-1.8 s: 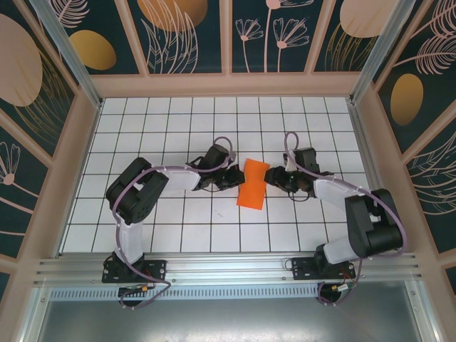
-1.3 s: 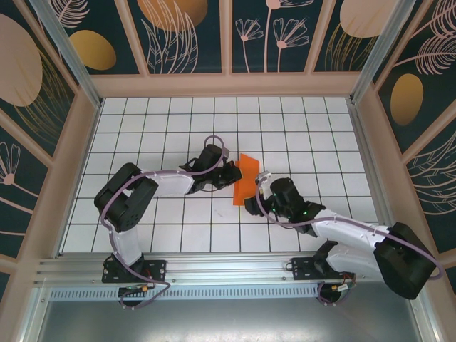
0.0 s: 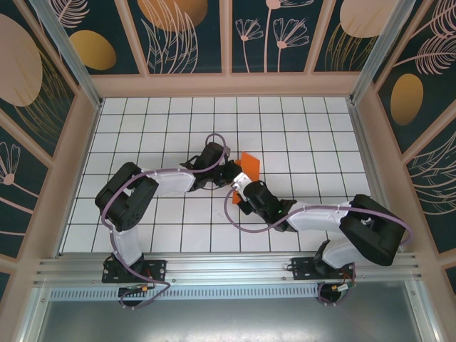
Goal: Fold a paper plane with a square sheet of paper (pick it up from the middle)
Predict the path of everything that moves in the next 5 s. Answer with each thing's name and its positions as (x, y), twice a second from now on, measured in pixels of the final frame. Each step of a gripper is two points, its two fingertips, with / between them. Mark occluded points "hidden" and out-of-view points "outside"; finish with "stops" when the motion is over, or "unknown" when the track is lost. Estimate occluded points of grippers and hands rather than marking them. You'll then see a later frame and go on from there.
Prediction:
orange folded paper: (247, 180) (242, 181) (245, 181) (247, 181) (248, 182) (245, 184) (241, 187) (238, 189) stops
robot's left gripper: (241, 175)/(243, 174) (229, 169)/(238, 164) (229, 169)/(237, 165) (237, 168)/(244, 166) (244, 167)/(250, 165) (244, 167)/(251, 165) (235, 151)/(243, 149) (239, 163)/(245, 162) (241, 170)/(246, 169) stops
robot's right gripper: (241, 190)/(242, 190) (239, 188)/(239, 187) (243, 184)/(244, 184) (249, 185)/(249, 185) (247, 187)/(247, 187) (246, 185)/(246, 185) (234, 189)/(234, 189) (235, 193)/(235, 194) (237, 192)/(237, 192) (239, 190)/(240, 190) (242, 189)/(243, 189)

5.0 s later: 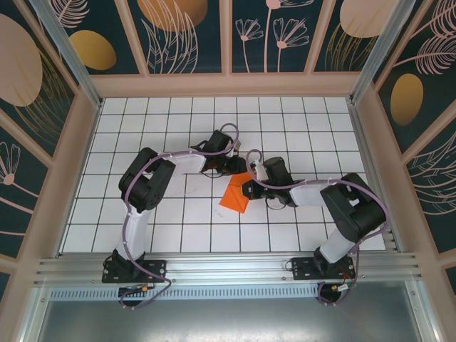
robot's left gripper: (241, 171)/(246, 170) (241, 171)/(246, 170) (236, 163)/(243, 161) (229, 191)/(230, 191) (232, 200)/(232, 200) stops

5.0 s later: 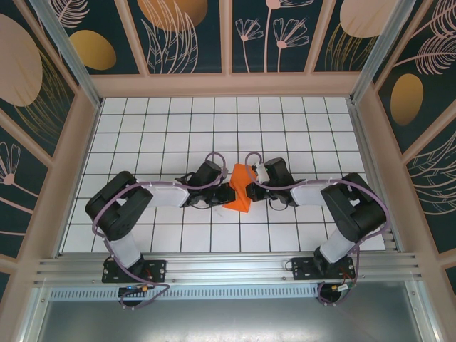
robot's left gripper: (233, 198)/(235, 198) (237, 192)/(238, 191) (240, 188)/(241, 188) (239, 189)/(241, 189) (239, 190)/(241, 189) (239, 189)/(243, 188) (237, 199)/(237, 199) (235, 204)/(236, 203) (235, 203)/(236, 203) (243, 183)/(243, 183) (241, 187)/(241, 187)

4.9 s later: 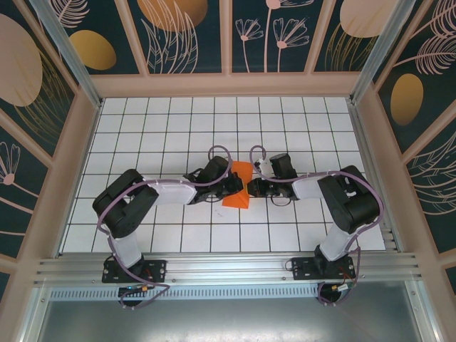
robot's left gripper: (241, 186)/(242, 186) (241, 191)/(241, 191) (241, 188)/(241, 188) (241, 196)/(241, 195) (241, 196)/(242, 196) (244, 199)/(245, 199) (245, 199)/(246, 199) (249, 202)/(250, 202) (249, 204)/(251, 203) (251, 205)/(252, 205) (249, 201)/(250, 201)

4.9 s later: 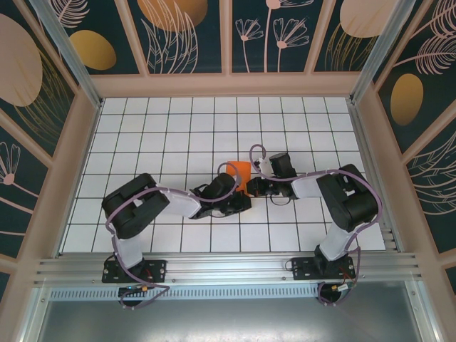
robot's left gripper: (250, 205)/(251, 205) (244, 184)/(244, 184) (235, 188)/(235, 188) (237, 190)/(237, 190) (234, 183)/(236, 182) (233, 187)/(235, 186) (234, 178)/(236, 178) (232, 183)/(234, 183) (230, 176)/(232, 175) (229, 181)/(231, 180) (230, 178)/(233, 177)

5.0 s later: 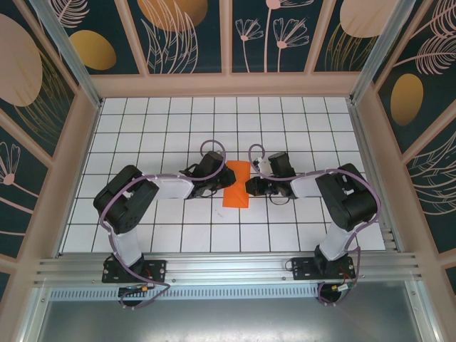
robot's left gripper: (230, 178)/(233, 177) (230, 182)/(233, 181) (231, 182)/(233, 181) (231, 182)/(233, 181) (231, 182)/(233, 181) (231, 182)/(233, 181) (232, 182)/(234, 181) (232, 181)/(235, 180) (236, 176)/(238, 175) (235, 186)/(237, 185) (232, 182)/(234, 181)
robot's right gripper: (245, 188)/(246, 188) (242, 187)/(247, 187) (240, 187)/(242, 187) (237, 201)/(238, 200) (240, 202)/(241, 202) (243, 206)/(245, 206) (250, 207)/(252, 208) (243, 199)/(245, 199) stops

